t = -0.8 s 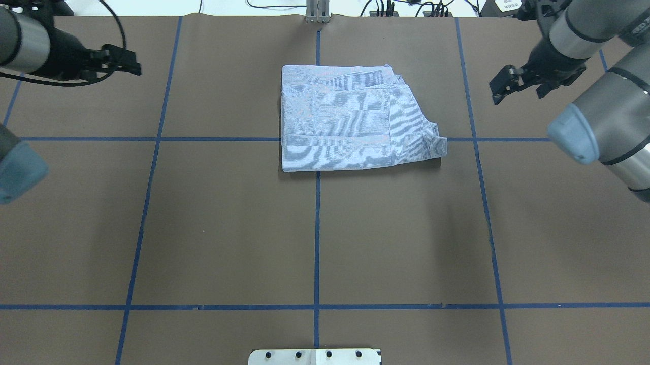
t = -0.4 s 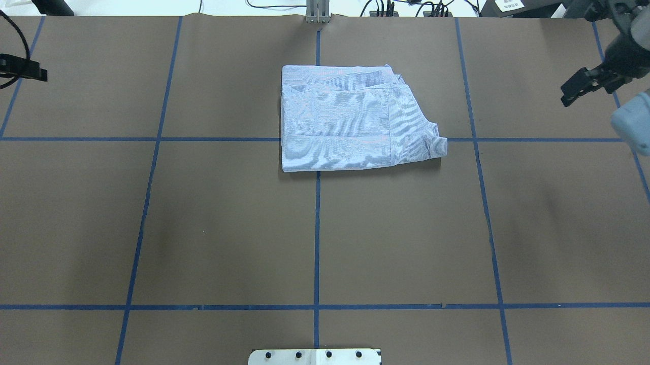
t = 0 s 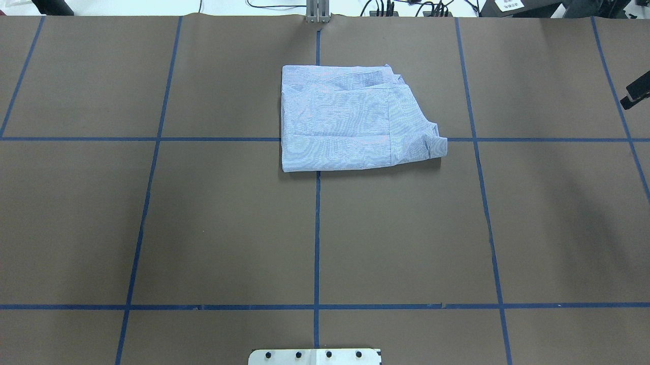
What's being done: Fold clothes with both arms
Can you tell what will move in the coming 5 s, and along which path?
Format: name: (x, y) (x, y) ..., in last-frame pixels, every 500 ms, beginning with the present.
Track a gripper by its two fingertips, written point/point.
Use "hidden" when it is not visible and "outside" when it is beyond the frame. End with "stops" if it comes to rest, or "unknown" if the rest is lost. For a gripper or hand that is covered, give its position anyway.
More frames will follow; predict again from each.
robot's right gripper: (623, 105)/outside outside outside outside outside outside outside outside stops

